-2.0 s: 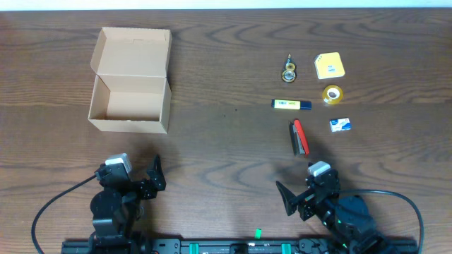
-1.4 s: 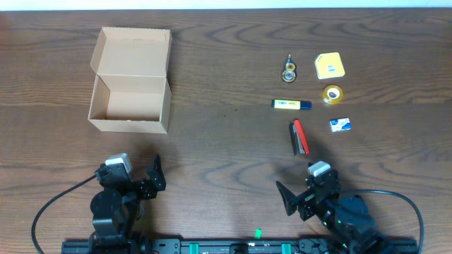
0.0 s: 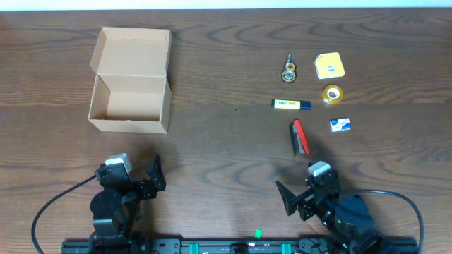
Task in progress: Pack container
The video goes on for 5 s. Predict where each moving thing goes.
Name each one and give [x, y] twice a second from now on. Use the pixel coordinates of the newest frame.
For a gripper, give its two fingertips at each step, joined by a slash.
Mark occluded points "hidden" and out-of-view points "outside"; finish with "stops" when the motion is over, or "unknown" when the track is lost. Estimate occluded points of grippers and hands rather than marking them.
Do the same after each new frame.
left gripper: [157, 155]/[125, 157] [157, 155]/[125, 157] [157, 155]/[125, 157] [157, 155]/[125, 157] [157, 155]/[125, 157] [157, 155]/[125, 157] [157, 155]/[125, 157] [159, 153]/[127, 156] [164, 147]/[130, 149] [159, 132]/[122, 133] [157, 106]/[119, 106]
right gripper: [276, 181]/[310, 164] [276, 181]/[310, 164] [276, 181]/[310, 164] [277, 177]/[311, 160] [278, 169]/[312, 155] [284, 170]/[319, 156] [290, 174]/[328, 159] [303, 175]/[344, 162] [307, 174]/[349, 162] stops

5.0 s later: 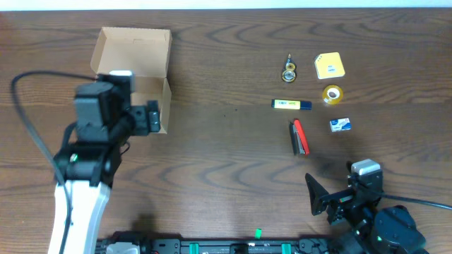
open cardboard box: [131, 80] [131, 80] [130, 80] [131, 80] [179, 80] [221, 86] [223, 90] stops
left gripper: [157, 106]/[119, 106] [174, 109]/[140, 107] [172, 108]/[152, 107] [173, 107]/[164, 107] [218, 113]/[210, 111] [256, 122]/[246, 119] [249, 117]/[227, 112] [234, 113]/[203, 106] [195, 112]/[170, 108] [194, 115]/[177, 113] [193, 114]/[179, 112]

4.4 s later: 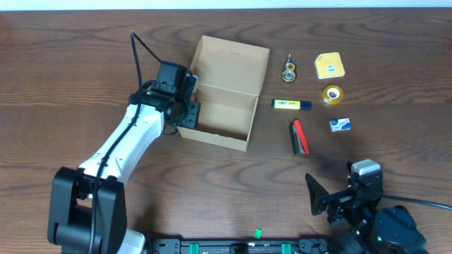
left gripper: [194, 116]/[177, 113] [193, 114]/[178, 112] [192, 113]/[180, 111] [191, 111]/[182, 110] [191, 110]/[178, 108] [192, 109]/[177, 108] [195, 111]/[177, 109] [201, 111]/[177, 109] [202, 105]/[173, 103] [192, 111]/[156, 109] [189, 132]/[152, 120]

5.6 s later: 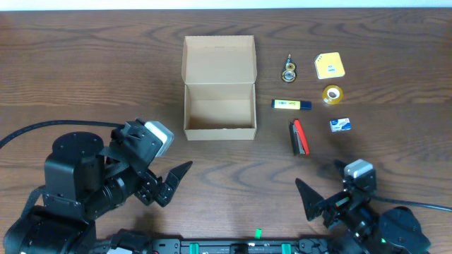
right gripper: [296, 179]/[335, 160] [298, 154]/[328, 138] [307, 106]/[344, 99] [332, 83]/[366, 79] [324, 64]/[356, 59] [320, 60]/[349, 55] [319, 64]/[347, 59] [317, 65]/[346, 61] stops

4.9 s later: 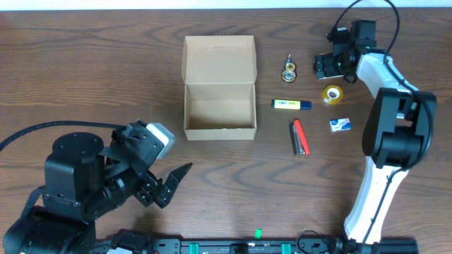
small yellow notepad: [329, 66] [331, 61] [320, 53] [289, 57] [255, 82] [222, 108] [208, 119] [207, 119] [207, 120] hidden [208, 121]
right gripper: [317, 68]/[343, 64] [319, 62]/[345, 59] [309, 57]/[335, 52] [278, 63]/[304, 56] [242, 86]/[269, 79] [206, 108]/[234, 102] [191, 118]/[219, 113] [191, 118]/[219, 114] [190, 118]/[218, 114] [188, 119]/[220, 114] [193, 110]/[227, 105]

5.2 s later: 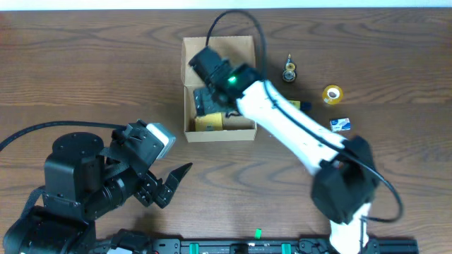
red and black stapler: hidden hidden [299, 137] [298, 137] [297, 138] [295, 133] [295, 129] hidden hidden hidden hidden
right gripper: [198, 104]/[230, 99] [233, 112]/[266, 107] [268, 119]/[301, 116] [280, 125]/[305, 122] [286, 131]/[301, 128] [286, 126]/[299, 124] [269, 114]/[280, 108] [237, 97]/[245, 87] [228, 103]/[232, 92] [220, 109]/[219, 97] [220, 109]/[219, 97]

